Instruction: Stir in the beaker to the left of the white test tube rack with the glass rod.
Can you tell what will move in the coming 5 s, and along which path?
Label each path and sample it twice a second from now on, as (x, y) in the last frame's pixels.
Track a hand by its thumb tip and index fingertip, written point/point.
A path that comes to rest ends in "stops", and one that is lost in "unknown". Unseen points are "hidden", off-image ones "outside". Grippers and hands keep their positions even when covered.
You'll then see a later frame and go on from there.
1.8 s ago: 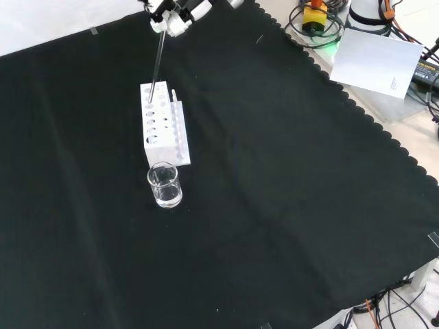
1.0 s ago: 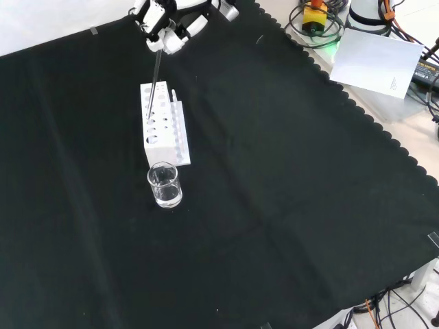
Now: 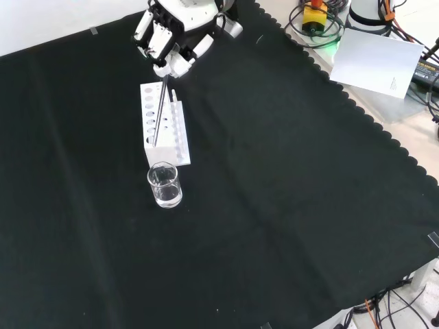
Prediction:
glass stirring rod: (161, 104) (162, 115) (162, 126) (163, 138) (163, 150) (163, 151) (169, 149) (174, 160) (162, 162) (167, 159) (172, 159)
five-fingered robot hand: (172, 70)/(163, 71) (172, 81)/(163, 83) (172, 93)/(163, 95) (172, 105)/(162, 108) (170, 120)/(160, 123) (169, 122)/(159, 125) (175, 119)/(165, 123) (180, 132)/(170, 136) (166, 136)/(156, 141) (172, 132)/(163, 136) (178, 131)/(169, 136)

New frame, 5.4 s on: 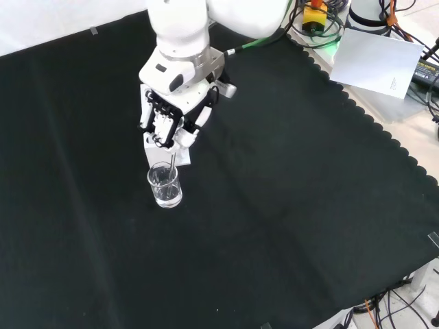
glass stirring rod: (172, 168) (158, 162) (164, 159) (167, 160) (163, 164) (160, 158) (165, 153) (167, 159) (163, 167) (168, 162) (174, 158)
five-fingered robot hand: (180, 142)/(171, 147) (163, 135)/(154, 139) (169, 131)/(160, 135) (172, 133)/(162, 137) (168, 138)/(159, 142) (166, 131)/(156, 135) (170, 125)/(161, 128) (173, 131)/(163, 135) (168, 141)/(158, 145) (174, 135)/(164, 139) (180, 130)/(170, 134)

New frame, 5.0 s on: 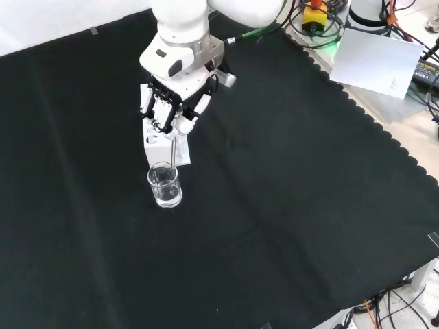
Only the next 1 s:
glass stirring rod: (174, 158) (168, 162) (163, 155)
five-fingered robot hand: (180, 130)/(170, 134) (174, 134)/(164, 138) (169, 127)/(160, 131)

